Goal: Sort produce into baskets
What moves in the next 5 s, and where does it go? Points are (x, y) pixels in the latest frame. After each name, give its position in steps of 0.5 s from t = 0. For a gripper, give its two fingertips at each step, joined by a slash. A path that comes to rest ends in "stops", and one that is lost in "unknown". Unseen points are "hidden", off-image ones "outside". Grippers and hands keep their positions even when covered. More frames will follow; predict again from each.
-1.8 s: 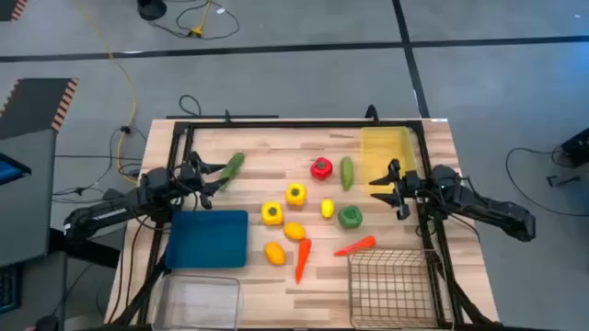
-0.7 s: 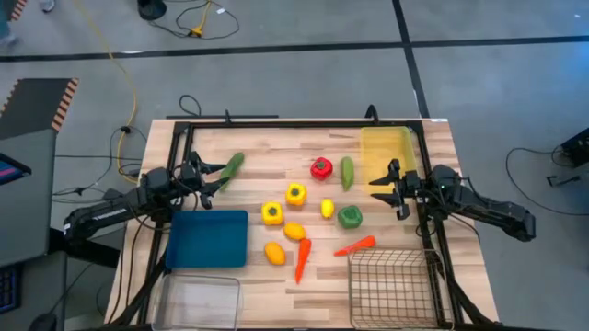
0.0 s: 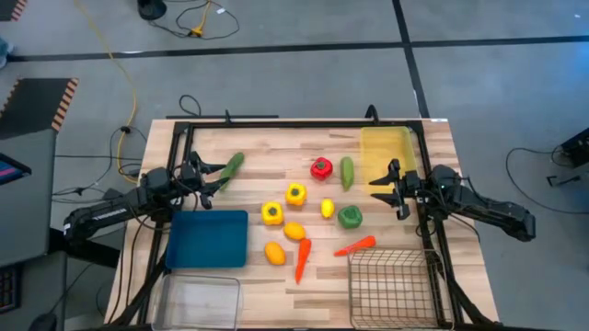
robot's left gripper: (227, 168)/(230, 179) (223, 160)/(228, 170) (215, 150)/(223, 160) (225, 145)/(237, 155) (267, 161)/(271, 177) (274, 183)/(274, 201) (269, 192)/(270, 212) (271, 195)/(272, 218) (273, 198)/(274, 220) (271, 199)/(273, 219) (275, 199)/(276, 216)

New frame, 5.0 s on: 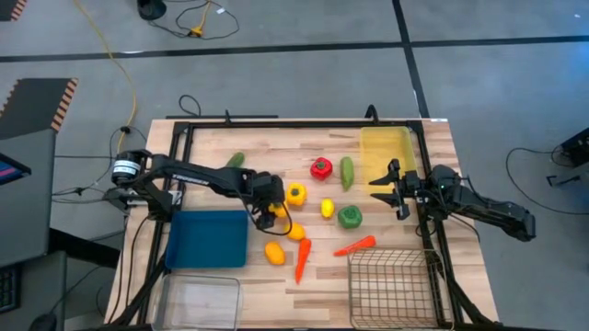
yellow bell pepper: (278, 207) (261, 213) hidden (229, 232) (229, 232) (230, 233) (232, 232) stops
robot's left gripper: (275, 199)/(276, 216) (260, 199)/(262, 217) (230, 217)/(235, 235) (226, 221)/(233, 240) (224, 223)/(231, 242) (224, 222)/(233, 240) (224, 221)/(233, 242) (227, 222)/(236, 243) (265, 210)/(272, 233) (283, 191)/(291, 215) (291, 180)/(301, 202)

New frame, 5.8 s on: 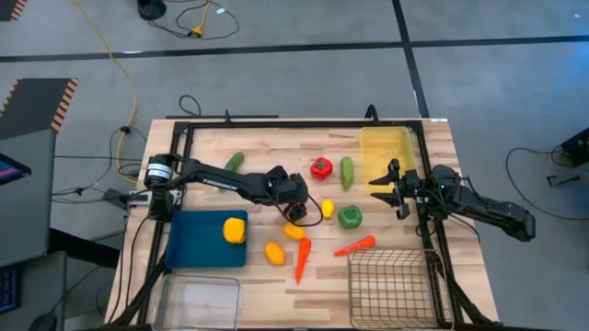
yellow bell pepper: hidden hidden (294, 191) hidden hidden hidden hidden hidden (205, 253) stops
robot's left gripper: (292, 182)/(303, 202) (294, 185)/(302, 199) (285, 189)/(290, 206) (243, 205)/(252, 223) (228, 231)/(239, 248) (223, 237)/(235, 253) (218, 239)/(232, 255) (221, 232)/(237, 251) (224, 224)/(240, 244) (228, 217)/(243, 237) (234, 214)/(249, 235)
robot's right gripper: (370, 193)/(369, 182) (370, 193)/(369, 182) (370, 193)/(369, 182) (370, 193)/(369, 182) (370, 193)/(369, 182) (370, 193)/(369, 182) (370, 193)/(369, 182) (372, 190)/(370, 179) (369, 192)/(367, 178) (369, 193)/(365, 176) (358, 203)/(355, 187)

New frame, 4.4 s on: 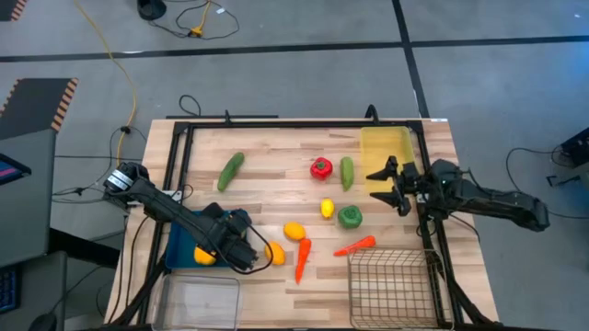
green bell pepper: (350, 217) (350, 217) (350, 217) (350, 217) (350, 217) (352, 215) (353, 213) (341, 208) (305, 204) (271, 211) (252, 221)
robot's left gripper: (227, 219)/(242, 239) (234, 214)/(249, 235) (235, 213)/(249, 234) (235, 212)/(250, 233) (235, 212)/(250, 233) (236, 213)/(251, 233) (237, 213)/(252, 234) (237, 207)/(252, 227) (230, 186)/(245, 208) (226, 165)/(243, 186) (222, 148)/(241, 168)
robot's right gripper: (370, 193)/(366, 177) (361, 202)/(357, 186) (351, 203)/(349, 187) (347, 211)/(344, 191) (348, 223)/(342, 203) (347, 222)/(343, 203) (351, 225)/(347, 207) (337, 219)/(333, 201) (298, 207)/(295, 187) (263, 218)/(260, 198) (250, 234)/(246, 214)

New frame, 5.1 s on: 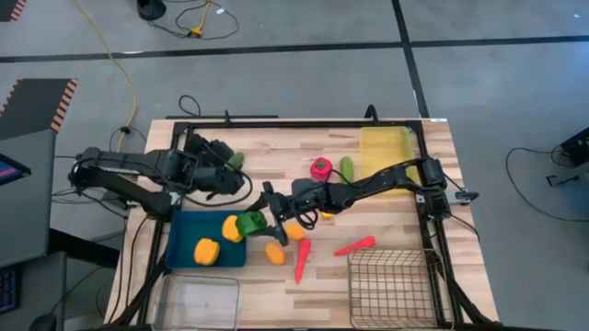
green bell pepper: (250, 223) (249, 222) (242, 224) (236, 227) (231, 234) (229, 244) (230, 251) stops
robot's left gripper: (223, 145)/(242, 164) (239, 136)/(257, 156) (244, 128)/(262, 148) (239, 109)/(258, 130) (242, 111)/(260, 132) (244, 113)/(261, 134) (244, 113)/(261, 134) (244, 116)/(260, 138) (234, 127)/(249, 149) (225, 152)/(240, 172) (217, 162)/(234, 176)
robot's right gripper: (250, 236)/(245, 216) (248, 234)/(243, 213) (241, 232)/(237, 211) (235, 232)/(231, 210) (226, 244)/(221, 225) (228, 249)/(224, 230) (228, 250)/(223, 228) (243, 217)/(240, 194) (287, 189)/(284, 168) (314, 157)/(314, 135) (337, 125)/(341, 104)

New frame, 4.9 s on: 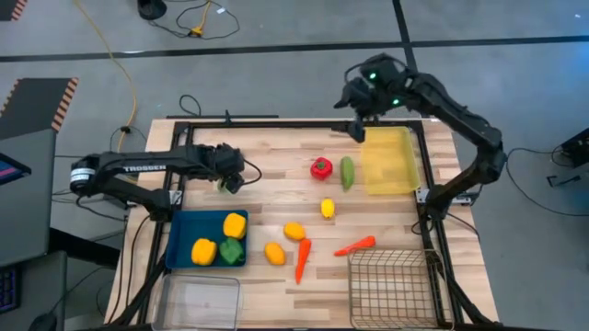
long green cucumber: (230, 171) (230, 171) (231, 172) (247, 163) (279, 159) (292, 163) (300, 169) (304, 172) (304, 172) (310, 171) (322, 162)
robot's left gripper: (218, 162)/(235, 177) (217, 171)/(234, 182) (218, 176)/(233, 185) (237, 173)/(243, 177) (271, 166)/(274, 171) (284, 179)/(286, 185) (294, 183)/(295, 188) (296, 184)/(296, 188) (296, 184)/(297, 188) (299, 179)/(300, 189) (291, 171)/(294, 183)
robot's right gripper: (333, 131)/(336, 110) (339, 124)/(344, 104) (335, 135)/(339, 115) (332, 147)/(332, 124) (329, 162)/(324, 137) (321, 173)/(313, 147) (318, 173)/(312, 148) (317, 171)/(312, 152) (316, 168)/(313, 156) (321, 168)/(317, 157) (357, 151)/(356, 140)

